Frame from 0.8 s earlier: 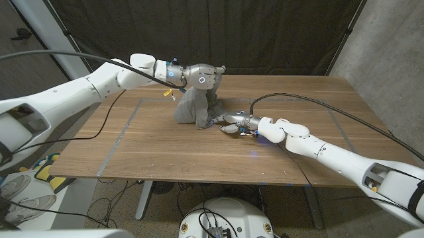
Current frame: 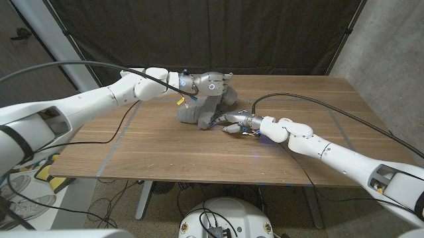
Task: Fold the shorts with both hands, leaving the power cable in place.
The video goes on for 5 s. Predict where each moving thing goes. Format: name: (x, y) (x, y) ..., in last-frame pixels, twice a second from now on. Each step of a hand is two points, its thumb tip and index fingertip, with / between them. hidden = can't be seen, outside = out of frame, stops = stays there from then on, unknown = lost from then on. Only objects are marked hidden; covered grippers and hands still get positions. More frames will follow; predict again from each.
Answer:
left robot hand: (228, 81)/(233, 75) (228, 77)/(233, 65) (220, 80)/(225, 56) (218, 82)/(214, 52) (213, 81)/(211, 58) (205, 79)/(205, 61) (195, 76)/(192, 57) (185, 74)/(180, 54) (176, 74)/(170, 59) (167, 74)/(160, 65) (158, 73)/(150, 70)
right robot hand: (222, 129)/(212, 123) (219, 128)/(215, 121) (219, 127)/(217, 120) (220, 124)/(218, 116) (224, 118)/(223, 109) (230, 110)/(230, 101) (237, 101)/(237, 92) (243, 92)/(243, 84) (250, 90)/(249, 82) (256, 87)/(256, 79) (263, 85)/(262, 77)

